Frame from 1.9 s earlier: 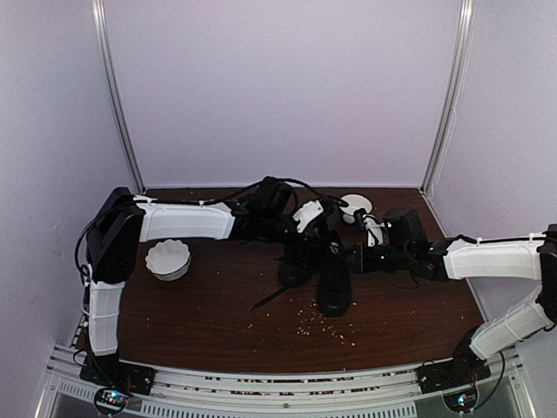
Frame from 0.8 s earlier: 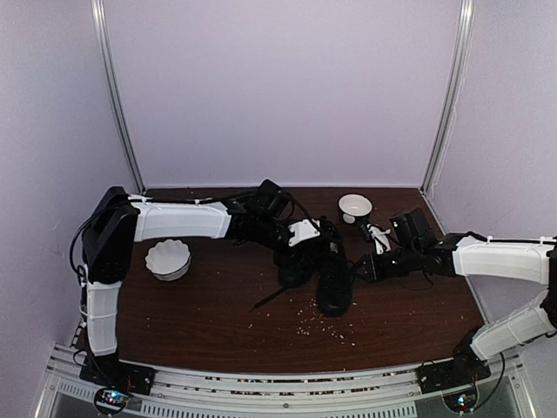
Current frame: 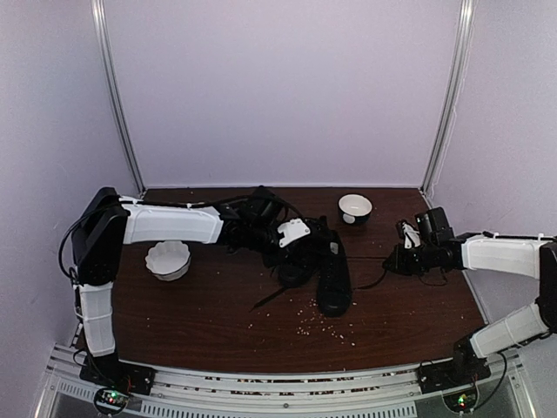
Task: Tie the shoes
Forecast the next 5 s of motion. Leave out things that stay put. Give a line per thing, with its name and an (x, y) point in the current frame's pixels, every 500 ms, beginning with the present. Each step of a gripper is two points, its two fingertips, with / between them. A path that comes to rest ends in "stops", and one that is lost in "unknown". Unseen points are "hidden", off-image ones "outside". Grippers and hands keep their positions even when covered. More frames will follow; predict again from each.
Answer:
black lace-up shoe: (334, 277) (334, 277) (334, 277) (334, 277) (332, 286) (329, 302) (326, 308) stops
robot's left gripper: (292, 252)/(292, 252) (268, 259)/(268, 259) (268, 260)/(268, 260) (310, 282)/(310, 282) (313, 297)/(313, 297) (305, 322)/(305, 322) (298, 295)/(298, 295) (290, 263)/(290, 263) (296, 262)/(296, 262) (298, 263)/(298, 263) (302, 276)/(302, 276)
robot's right gripper: (383, 266)/(383, 266) (395, 273)/(395, 273) (391, 276)/(391, 276) (359, 284)/(359, 284) (348, 288)/(348, 288) (345, 317)/(345, 317) (367, 307)/(367, 307) (383, 313)/(393, 310) (348, 271)/(366, 261) (332, 265)/(348, 248) (312, 286)/(319, 271)

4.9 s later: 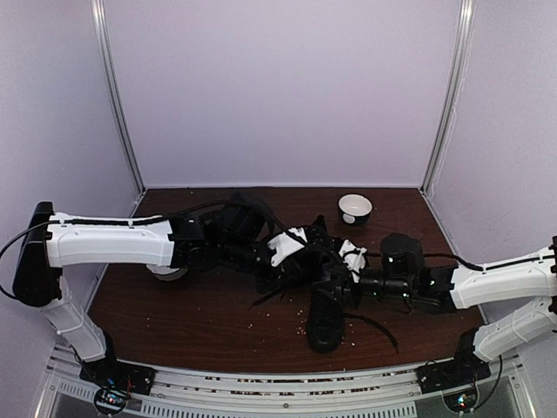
robot's left gripper: (302, 275)/(302, 275) (304, 275)/(304, 275) (305, 276)/(305, 276) (306, 277)/(306, 277) (305, 277)/(305, 277) (302, 284)/(302, 284) (309, 286)/(314, 302) (311, 259)/(327, 277) (310, 269)/(331, 286) (313, 268)/(329, 280) (321, 270)/(338, 285)
robot's right gripper: (312, 287)/(321, 270) (311, 282)/(316, 271) (313, 277)/(316, 270) (313, 280)/(317, 273) (314, 278)/(317, 274) (320, 275)/(320, 275) (325, 276)/(325, 276) stops

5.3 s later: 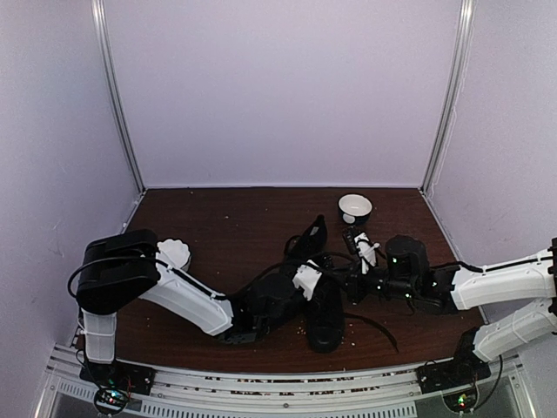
robot's right gripper: (328, 274)/(328, 274) (329, 275)/(329, 275) (331, 275)/(331, 275) (348, 280)/(369, 271) (377, 329)/(394, 322) (384, 346)/(384, 346) (382, 291)/(382, 291) (303, 233)/(303, 233) (295, 242)/(306, 239) (323, 262)/(336, 261) (321, 270)/(328, 269)

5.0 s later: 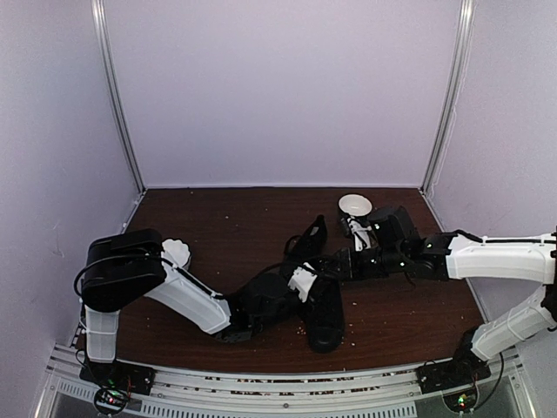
robot's left gripper: (328, 283)/(328, 283) (328, 283)/(328, 283) (318, 268)/(333, 286) (270, 251)/(288, 264) (269, 284)/(280, 295) (273, 289)/(279, 294) (273, 286)/(273, 286) (308, 314)/(308, 314) (297, 306)/(297, 306) (309, 331)/(309, 331) (350, 316)/(350, 316)

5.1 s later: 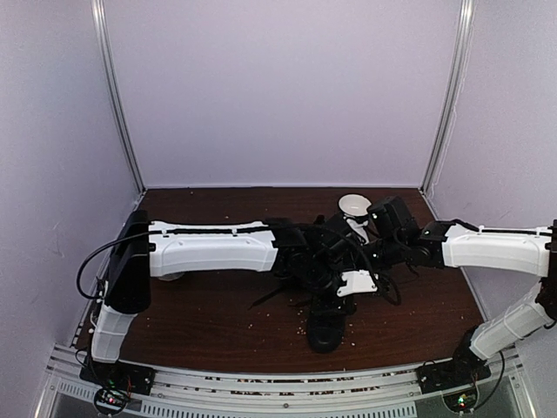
robot's left gripper: (352, 314)/(352, 314) (355, 305)/(354, 317) (342, 305)/(340, 318) (316, 271)/(318, 285) (328, 285)/(328, 289) (319, 286)/(320, 298) (320, 279)/(321, 292) (326, 284)/(326, 290) stops
robot's right gripper: (326, 271)/(326, 271) (335, 273)/(335, 273) (326, 273)/(326, 273) (326, 273)/(326, 273) (325, 273)/(325, 273) (325, 274)/(325, 274) (325, 275)/(325, 275) (324, 275)/(324, 275) (327, 272)/(336, 270) (335, 281)/(339, 280) (330, 290)/(331, 290)

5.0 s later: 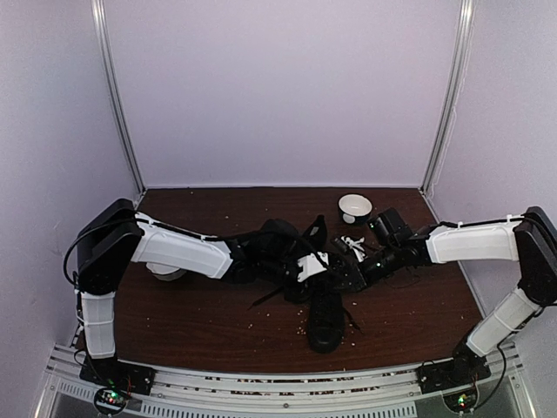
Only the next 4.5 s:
robot's right gripper: (330, 290)/(332, 290) (331, 290)/(331, 290) (332, 292)/(332, 292) (335, 293)/(335, 293) (341, 284)/(344, 282) (324, 285)/(328, 283) (320, 291)/(323, 289) (321, 288)/(321, 288) (317, 277)/(317, 277) (315, 275)/(315, 275)

